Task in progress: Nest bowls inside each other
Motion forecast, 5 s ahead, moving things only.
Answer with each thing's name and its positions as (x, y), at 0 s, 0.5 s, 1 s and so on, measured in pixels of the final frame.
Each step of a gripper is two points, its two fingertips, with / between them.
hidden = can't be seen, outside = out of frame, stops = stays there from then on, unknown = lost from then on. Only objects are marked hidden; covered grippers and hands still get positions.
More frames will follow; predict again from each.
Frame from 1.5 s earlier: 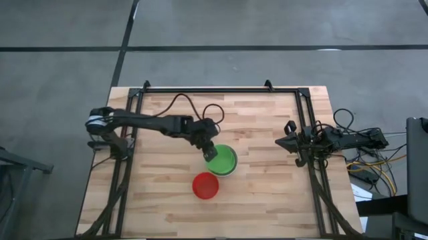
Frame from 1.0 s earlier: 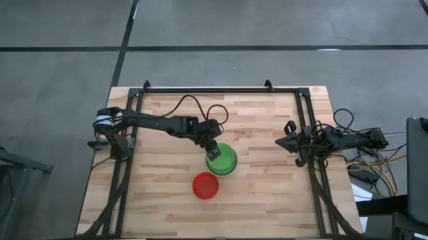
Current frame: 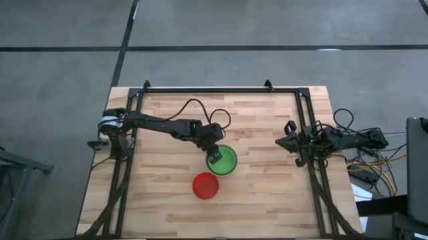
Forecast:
robot's left gripper: (221, 148)/(222, 150) (220, 147)/(222, 151) (220, 144)/(222, 148) (218, 149)/(220, 153) (208, 158)/(209, 162) (194, 165)/(196, 168) (194, 174)/(195, 178) (194, 180)/(196, 183) (197, 183)/(199, 186) (197, 184)/(199, 187) (199, 186)/(199, 187)

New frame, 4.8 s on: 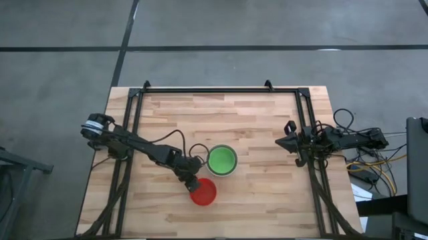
red bowl: (203, 191) (202, 192) (200, 193) (199, 193) (202, 192) (204, 187) (205, 177) (208, 165) (213, 155) (217, 153) (219, 155)
robot's left gripper: (198, 185)/(200, 187) (199, 186)/(199, 186) (199, 187)/(199, 187) (199, 187)/(199, 187) (200, 186)/(200, 186) (204, 183)/(204, 183) (204, 170)/(204, 170) (206, 156)/(206, 156) (210, 143)/(210, 143) (214, 142)/(214, 142) (218, 147)/(218, 147)

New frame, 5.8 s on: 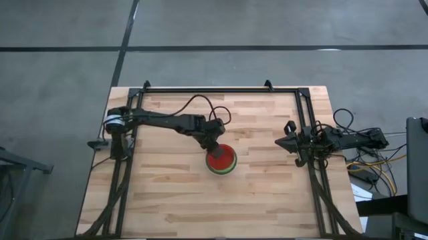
robot's left gripper: (219, 148)/(219, 149) (221, 144)/(223, 146) (227, 139)/(229, 142) (229, 137)/(231, 141) (223, 134)/(224, 139) (205, 136)/(205, 141) (187, 137)/(186, 142) (174, 139)/(172, 145) (168, 142)/(166, 147) (164, 143)/(162, 148) (165, 146)/(162, 151)

